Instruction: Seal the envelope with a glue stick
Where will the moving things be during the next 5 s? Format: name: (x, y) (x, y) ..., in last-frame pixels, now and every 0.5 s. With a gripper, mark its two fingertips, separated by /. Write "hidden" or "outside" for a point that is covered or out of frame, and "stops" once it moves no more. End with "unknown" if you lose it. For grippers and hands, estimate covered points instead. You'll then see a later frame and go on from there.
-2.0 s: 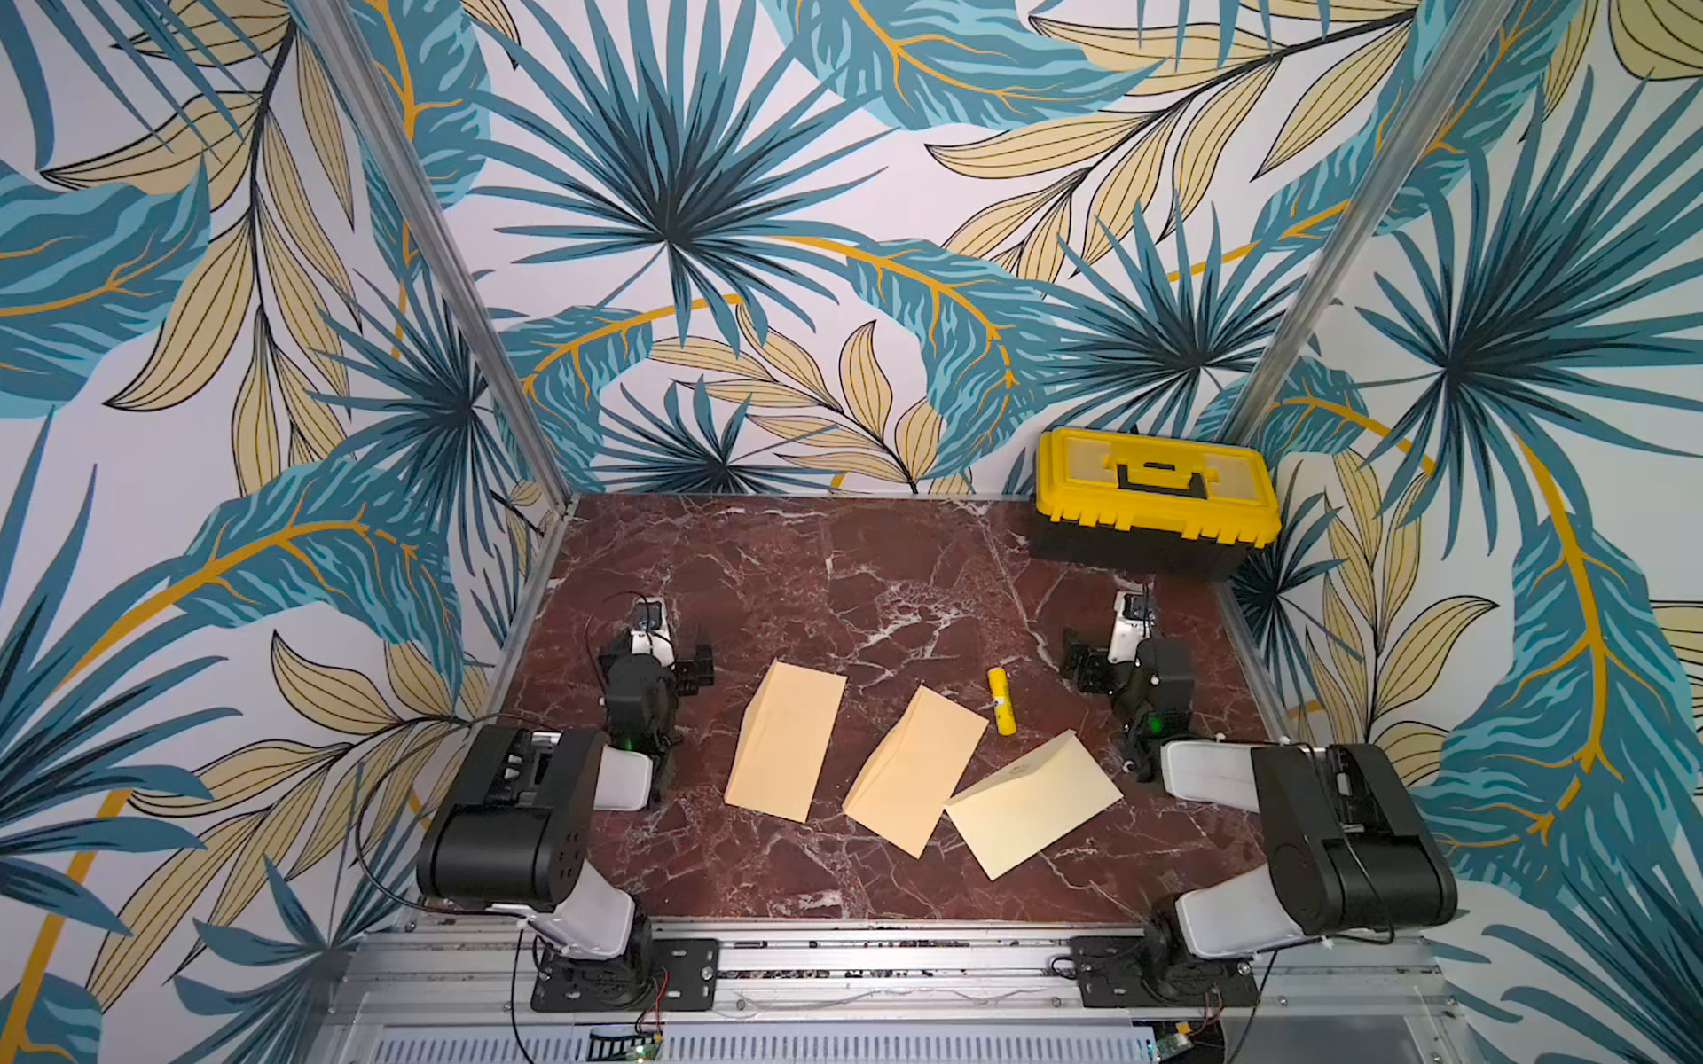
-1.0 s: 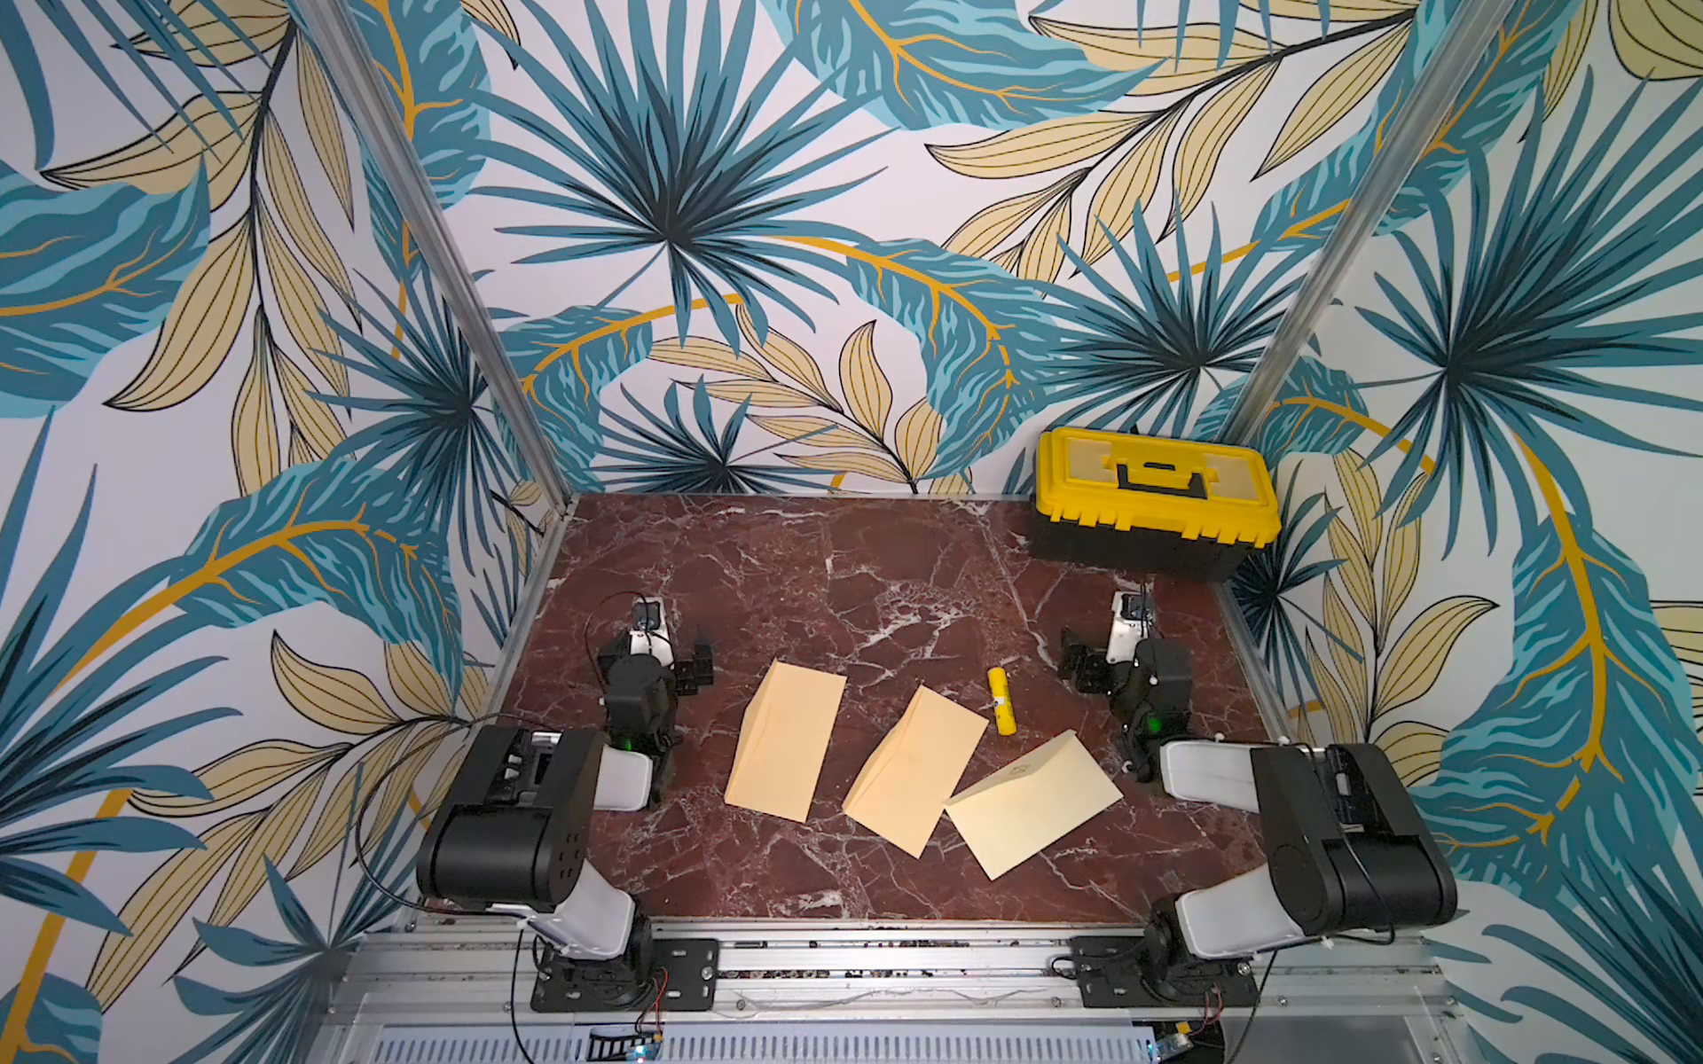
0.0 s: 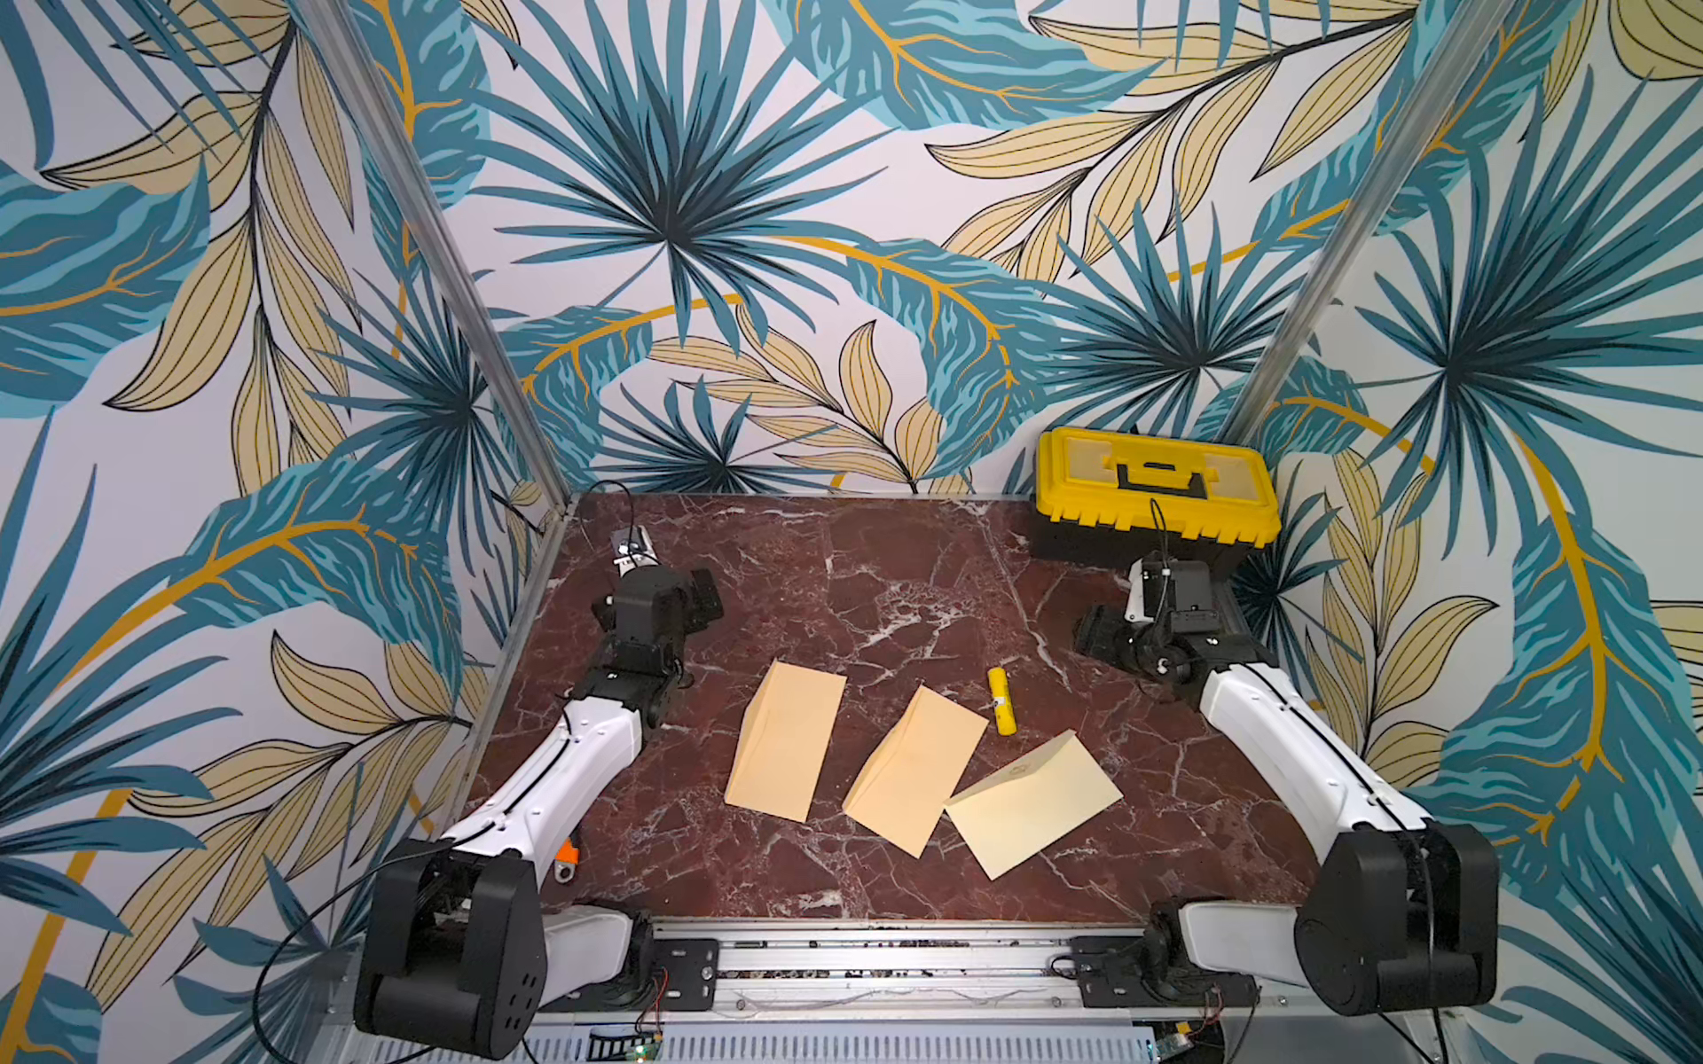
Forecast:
yellow glue stick: (1001, 702) (1001, 702) (1001, 702) (1001, 702) (1001, 702) (1003, 698) (976, 664) (943, 624) (909, 583) (899, 580) (896, 563)
yellow glue stick cap: (998, 678) (998, 678) hidden hidden hidden hidden hidden hidden (902, 535) stops
robot's left gripper: (627, 589)/(696, 569) (645, 596)/(712, 576) (652, 593)/(718, 572) (654, 600)/(720, 579) (658, 600)/(724, 580) (662, 595)/(727, 575) (726, 536)/(786, 530) (841, 474)/(864, 523) (901, 513)/(902, 575) (909, 538)/(909, 574) (912, 545)/(911, 565)
robot's right gripper: (1076, 627)/(1122, 645) (1029, 673)/(1071, 682) (984, 696)/(1018, 697) (987, 706)/(1013, 706) (992, 707)/(1010, 706) (994, 708)/(1011, 707) (961, 617)/(976, 617) (909, 557)/(913, 546) (893, 581)/(891, 561) (890, 590)/(887, 570) (886, 592)/(883, 572)

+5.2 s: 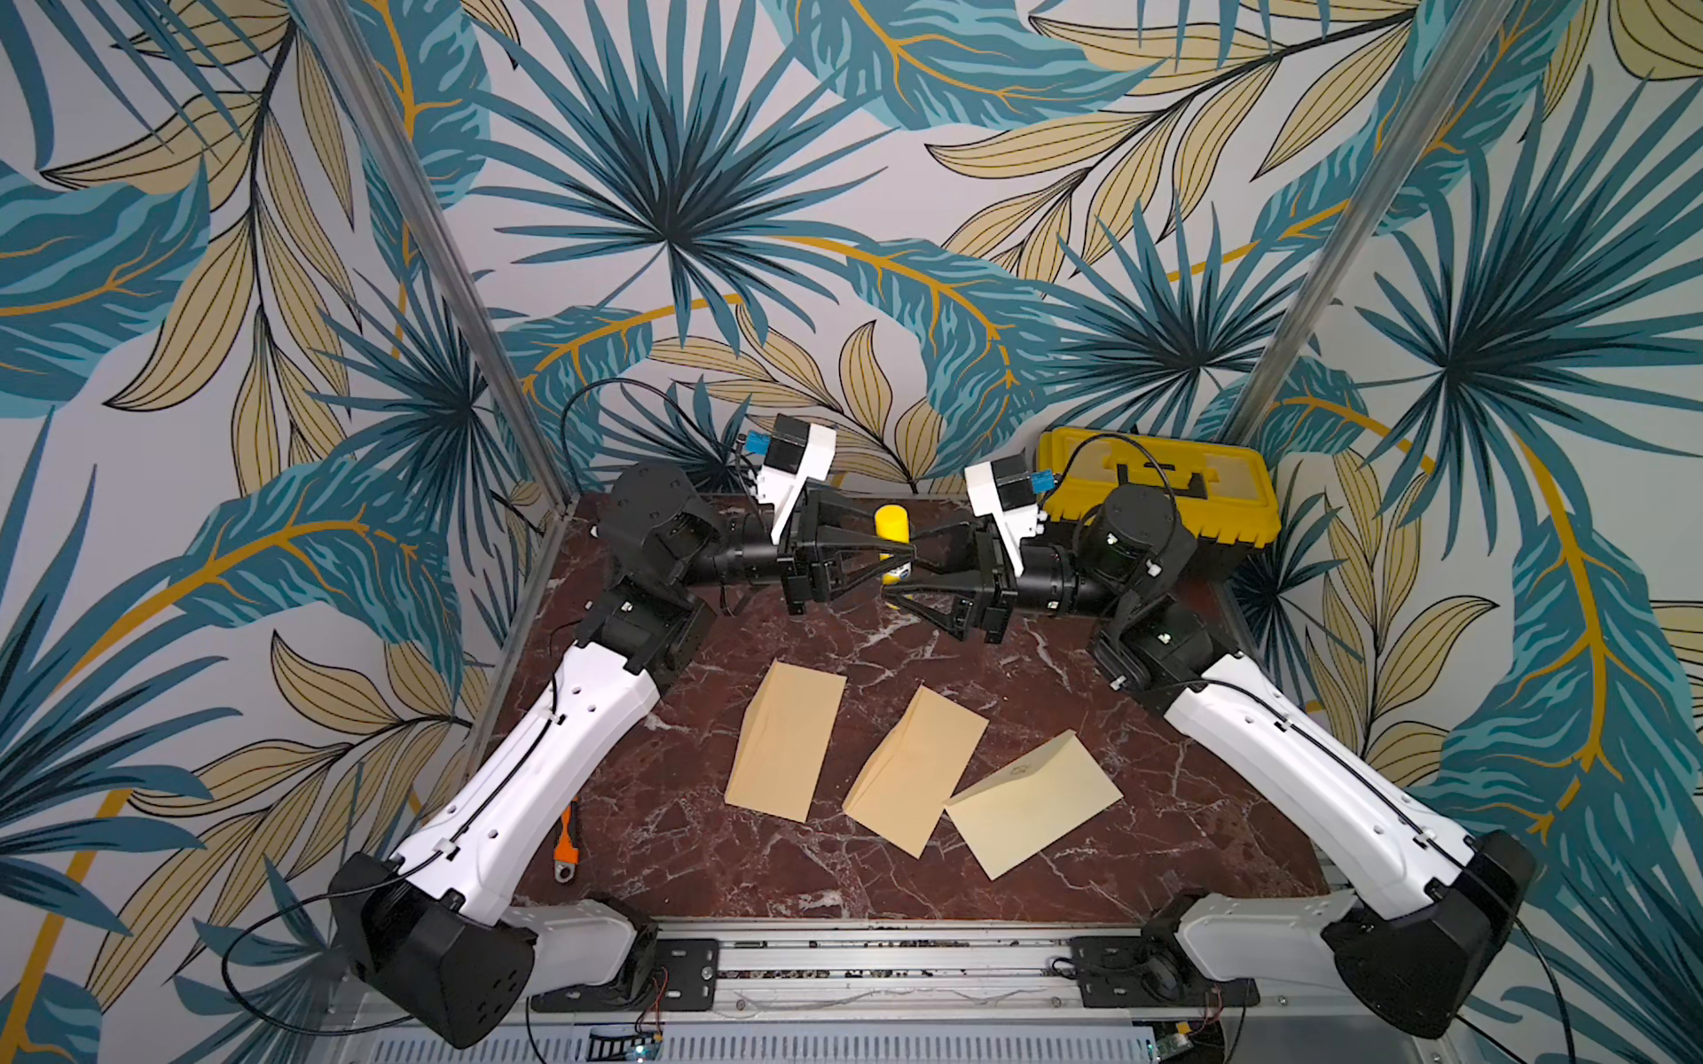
yellow glue stick: (894, 556) (860, 488) (825, 420) (814, 422) (816, 427) (823, 428) (825, 433) (827, 440) (827, 450) (827, 461) (846, 491)
yellow glue stick cap: (891, 524) (834, 451) (777, 378) (766, 377) (768, 382) (775, 383) (777, 387) (779, 397) (777, 413) (773, 429) (789, 469)
robot's left gripper: (909, 528)/(910, 548) (846, 406)/(849, 419) (807, 368)/(811, 386) (796, 367)/(803, 387) (795, 371)/(803, 391) (806, 372)/(812, 392) (808, 379)/(812, 400) (809, 387)/(813, 408) (804, 393)/(807, 415) (802, 378)/(815, 430) (800, 458)/(819, 530)
robot's right gripper: (883, 588)/(884, 544) (889, 471)/(890, 427) (865, 391)/(838, 371) (850, 402)/(815, 387) (869, 432)/(823, 408) (838, 452)/(802, 435) (838, 451)/(808, 436) (836, 450)/(809, 437) (833, 448)/(815, 439) (831, 452)/(816, 444) (915, 548)/(912, 524)

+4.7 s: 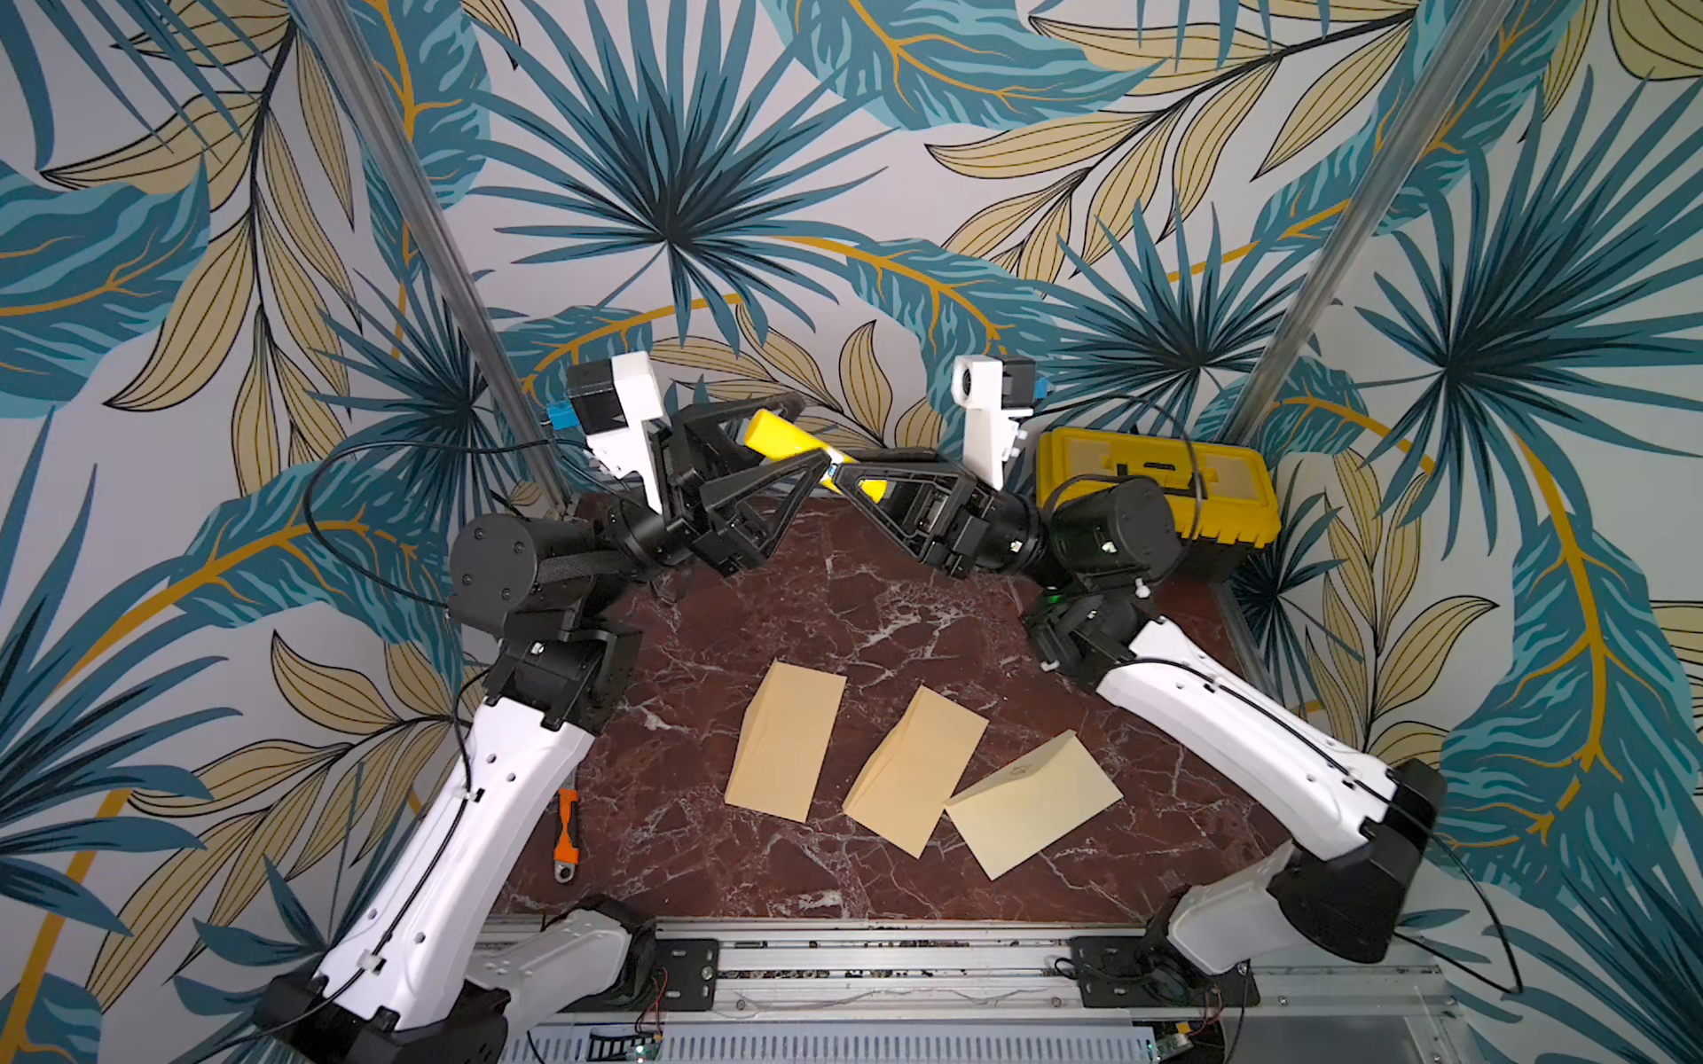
yellow glue stick: (827, 465) (859, 507) (890, 549) (921, 591) (911, 577) (902, 564) (897, 561) (908, 576) (946, 587) (983, 557) (985, 527)
yellow glue stick cap: (772, 436) (800, 490) (828, 544) (857, 598) (849, 580) (841, 561) (835, 556) (850, 566) (845, 568) (838, 536) (812, 535)
robot's left gripper: (796, 398)/(819, 451) (824, 503)/(829, 572) (837, 538)/(831, 597) (834, 548)/(828, 612) (833, 538)/(828, 599) (835, 539)/(831, 584) (838, 546)/(836, 574) (850, 557)/(847, 582) (848, 556)/(844, 580) (846, 545)/(846, 567) (807, 535)/(821, 542)
robot's right gripper: (840, 471)/(831, 460) (929, 598)/(926, 571) (924, 620)/(920, 593) (932, 599)/(926, 571) (911, 569)/(911, 545) (908, 569)/(909, 546) (902, 568)/(902, 545) (919, 591)/(922, 565) (951, 603)/(956, 575) (981, 586)/(991, 559) (983, 540)/(999, 524)

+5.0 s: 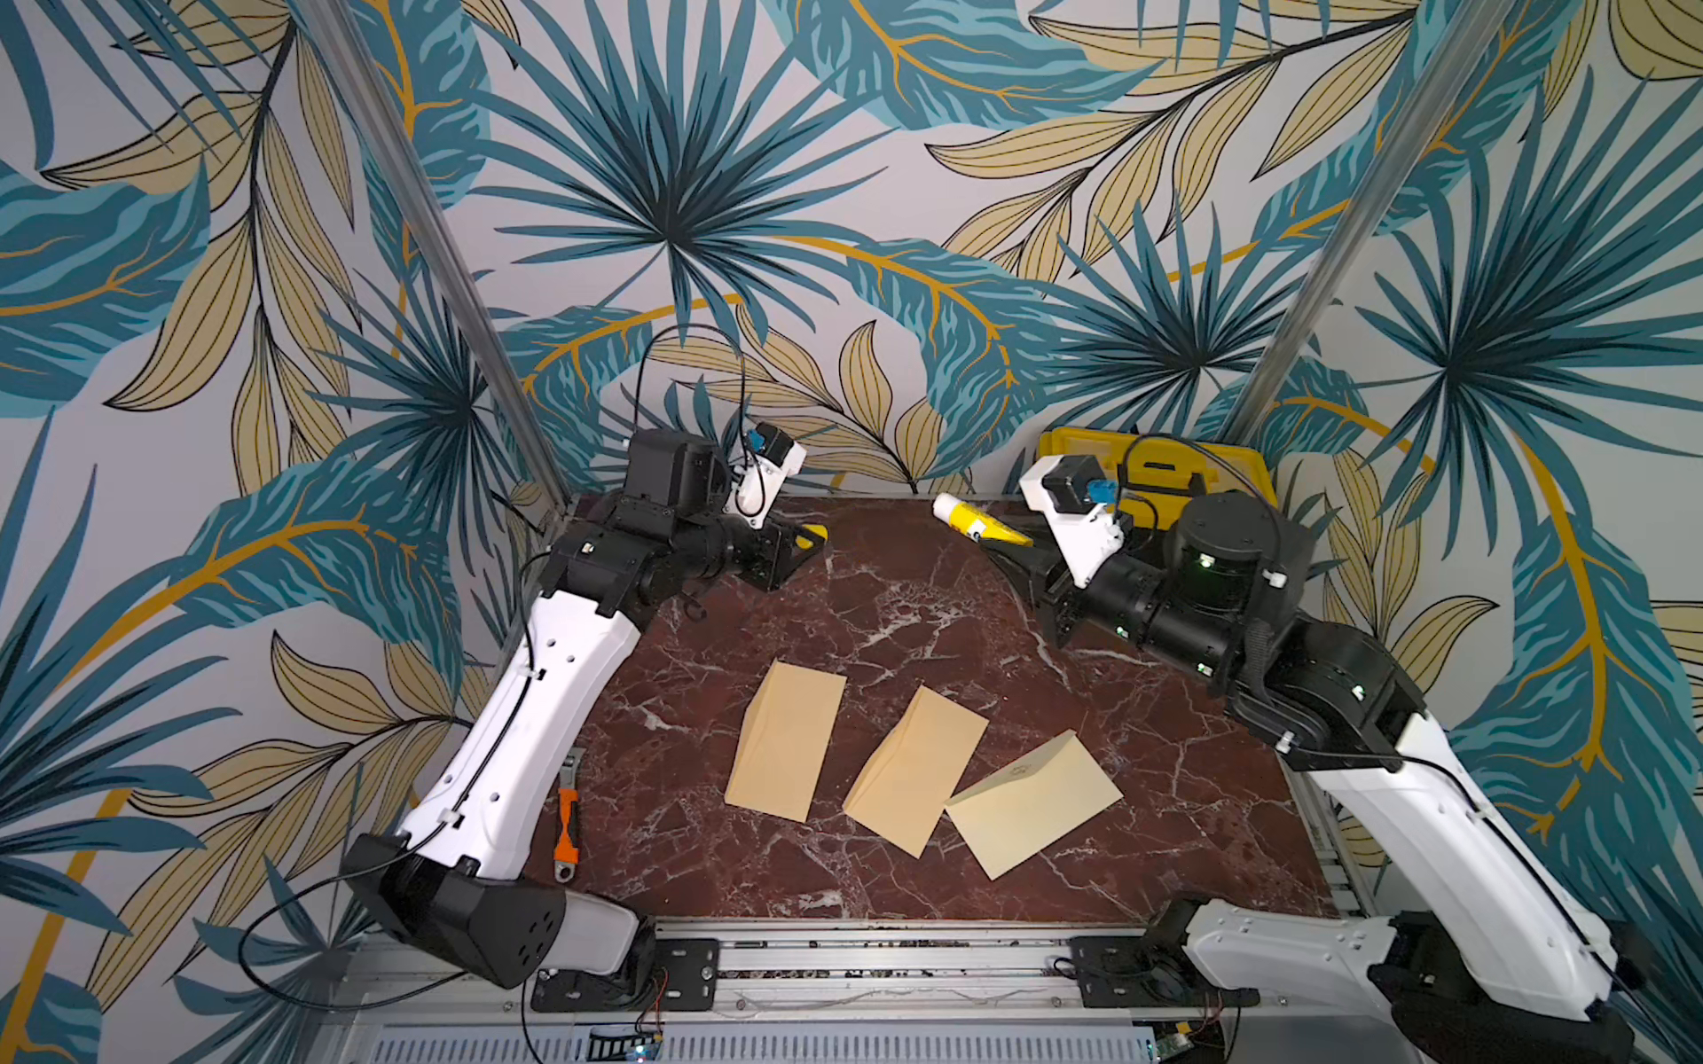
yellow glue stick: (985, 527) (974, 543) (971, 553) (971, 565) (971, 576) (952, 547) (904, 458) (852, 413) (827, 431) stops
yellow glue stick cap: (812, 535) hidden (718, 657) stops
robot's left gripper: (807, 535)/(821, 542) (718, 626)/(734, 627) (714, 655)/(730, 658) (708, 656)/(732, 660) (723, 620)/(751, 621) (787, 534)/(809, 530) (813, 432)/(815, 446) (830, 420)/(824, 448) (819, 412)/(817, 436) stops
robot's right gripper: (983, 540)/(999, 524) (968, 552)/(984, 538) (965, 561)/(982, 548) (965, 562)/(981, 549) (969, 580)/(983, 567) (947, 544)/(958, 536) (897, 439)/(900, 430) (868, 425)/(867, 411) (833, 455)/(833, 442) (833, 459)/(833, 443) (856, 480)/(856, 458)

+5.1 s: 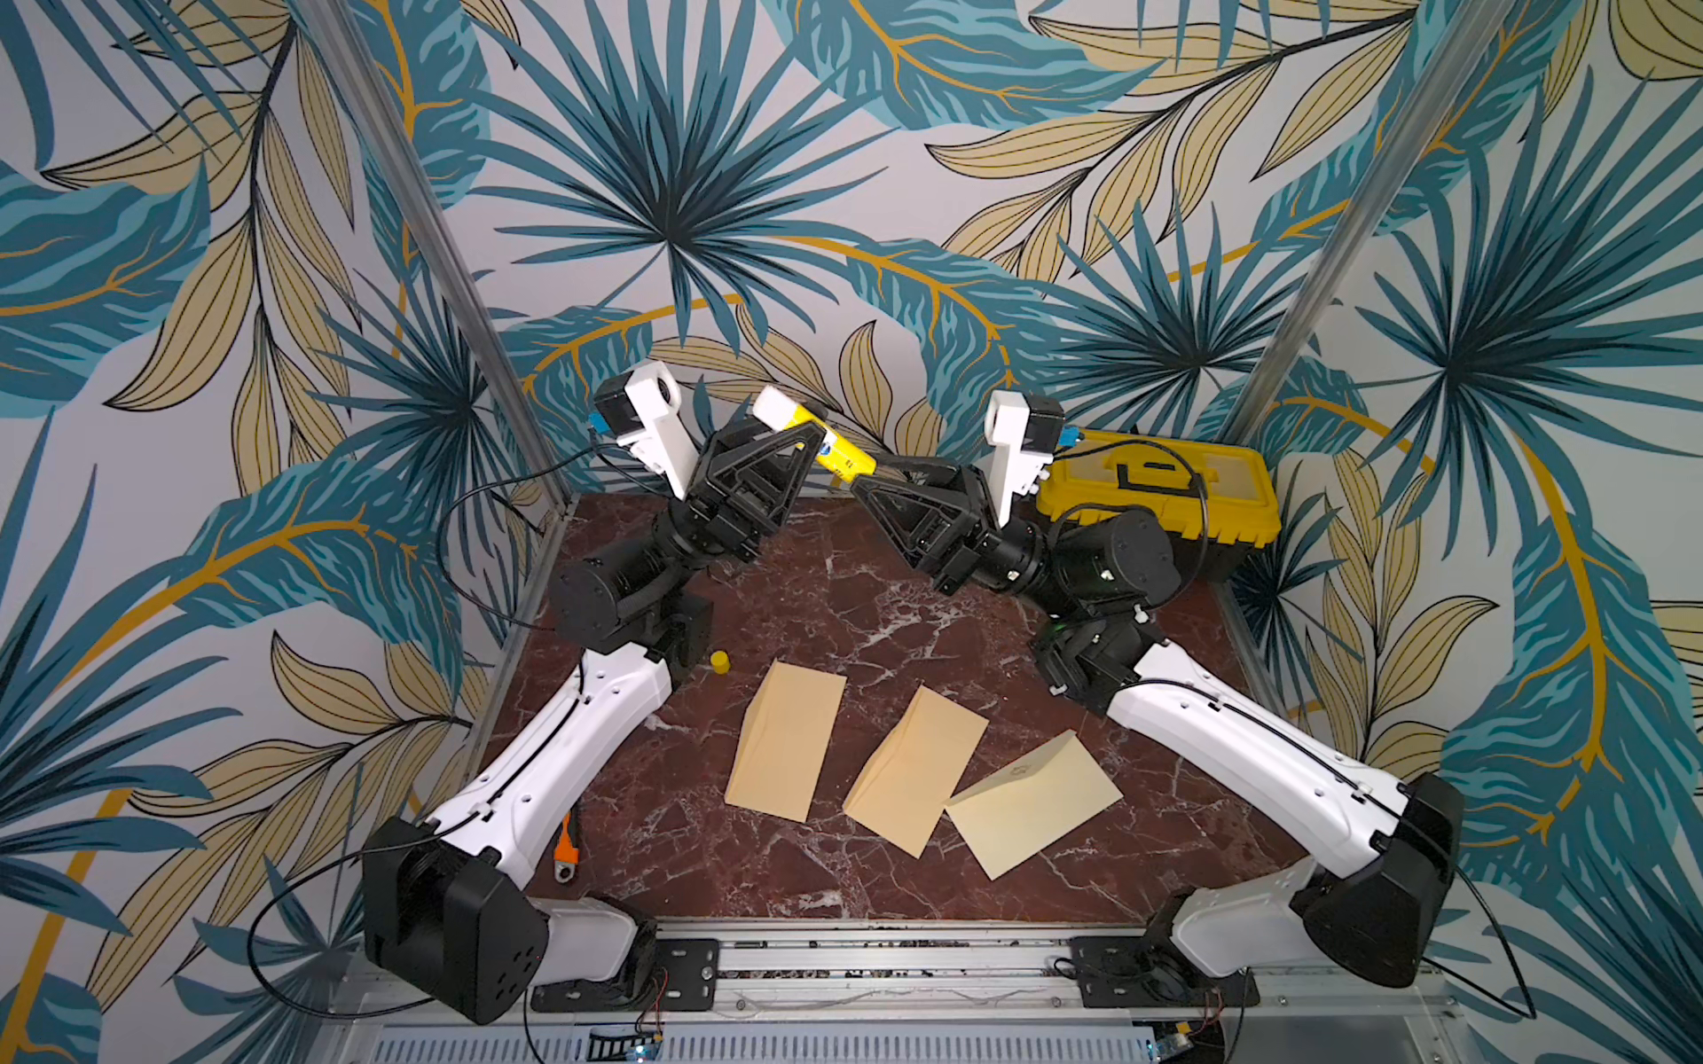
yellow glue stick: (814, 436) (814, 434) (814, 429) (814, 425) (810, 415) (809, 410) (811, 410) (813, 410) (815, 411) (808, 416) (766, 434)
robot's left gripper: (819, 410)/(817, 426) (820, 410)/(817, 427) (813, 409)/(809, 434) (832, 415)/(830, 431) (812, 387)/(810, 392) (812, 385)/(808, 389) (814, 386)/(810, 389) (816, 385)/(810, 388) (820, 382)/(815, 387) (827, 394)/(819, 421) (785, 401)/(779, 437)
robot's right gripper: (857, 479)/(857, 458) (857, 477)/(856, 463) (853, 468)/(841, 461) (870, 474)/(872, 448) (827, 531)/(858, 467) (836, 494)/(872, 439) (834, 462)/(858, 428) (836, 452)/(860, 421) (839, 447)/(857, 425) (856, 469)/(861, 446) (830, 461)/(810, 448)

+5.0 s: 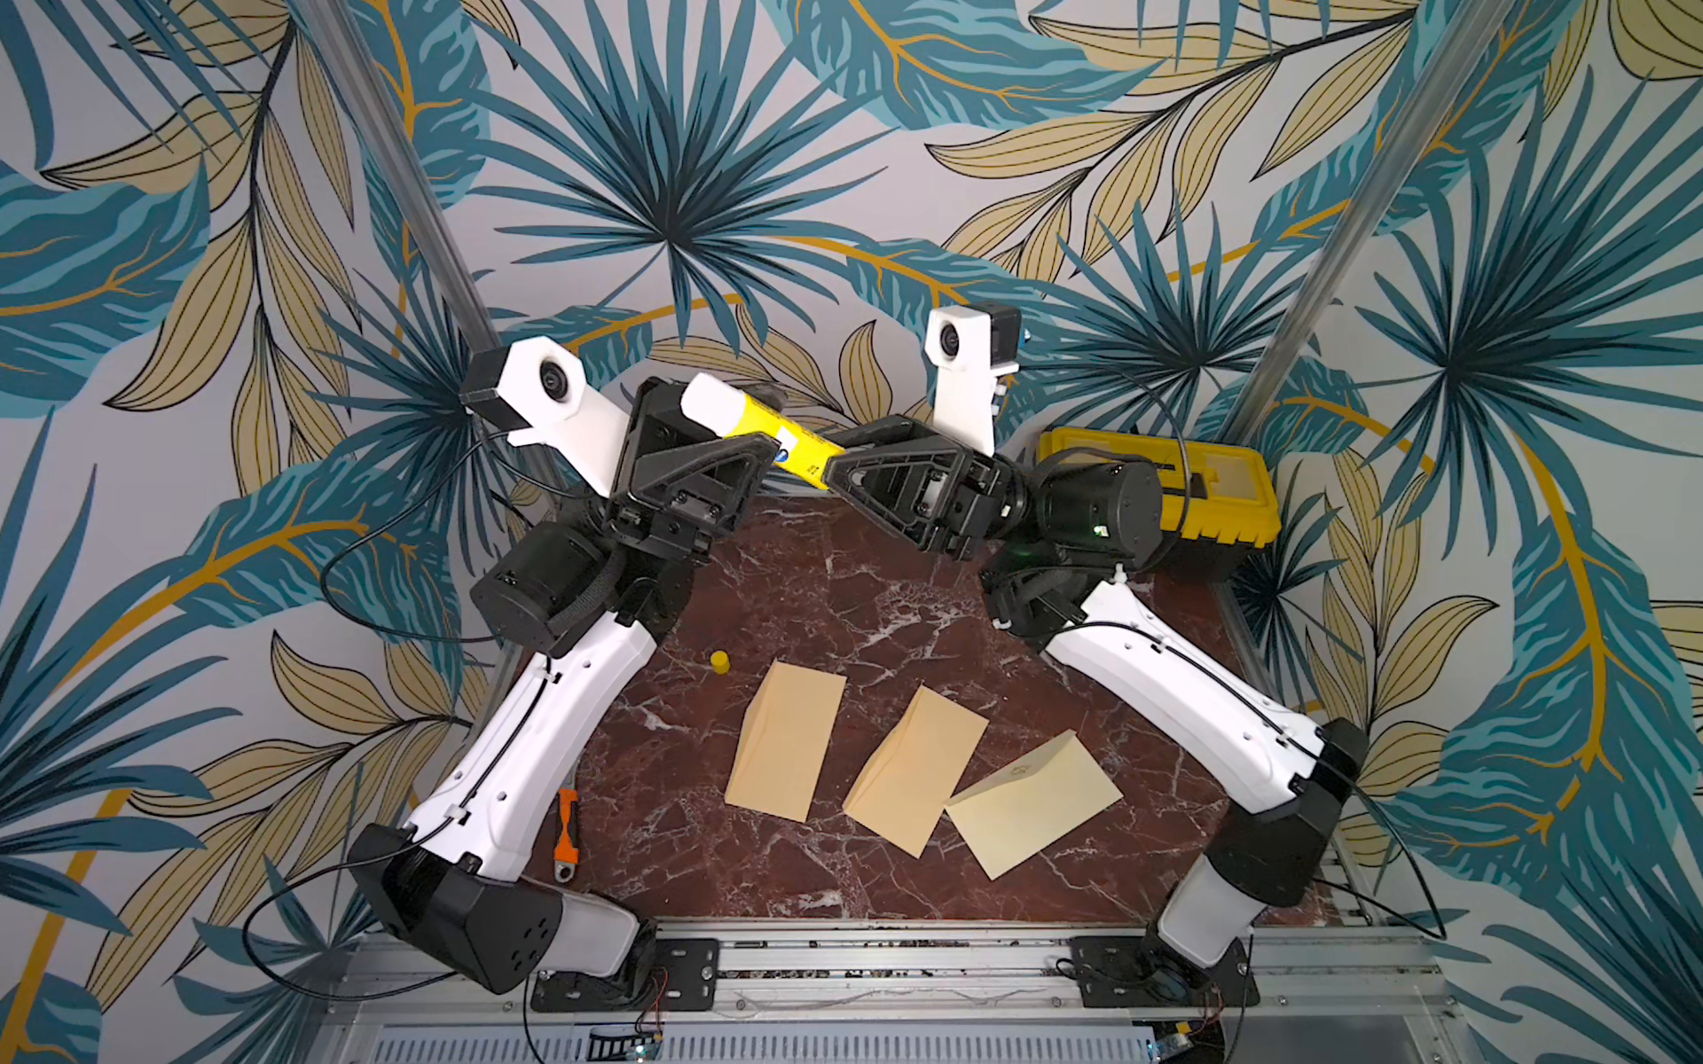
yellow glue stick: (766, 434) (789, 427) (774, 401) (763, 396) (762, 396) (761, 396) (764, 413) (768, 434) (772, 455) (772, 435) (772, 416)
robot's left gripper: (785, 401)/(779, 437) (806, 396)/(803, 417) (772, 373)/(768, 381) (764, 367)/(758, 374) (762, 367)/(757, 375) (761, 367)/(755, 375) (784, 374)/(779, 397) (775, 422)/(769, 459) (782, 418)/(777, 450) (777, 386)/(775, 398) (770, 378)/(765, 383)
robot's right gripper: (830, 461)/(810, 448) (872, 458)/(869, 413) (822, 477)/(852, 418) (797, 450)/(823, 401) (795, 435)/(815, 400) (794, 432)/(810, 405) (818, 451)/(826, 424) (818, 495)/(803, 475) (848, 529)/(824, 476) (838, 513)/(867, 428) (771, 500)/(808, 419)

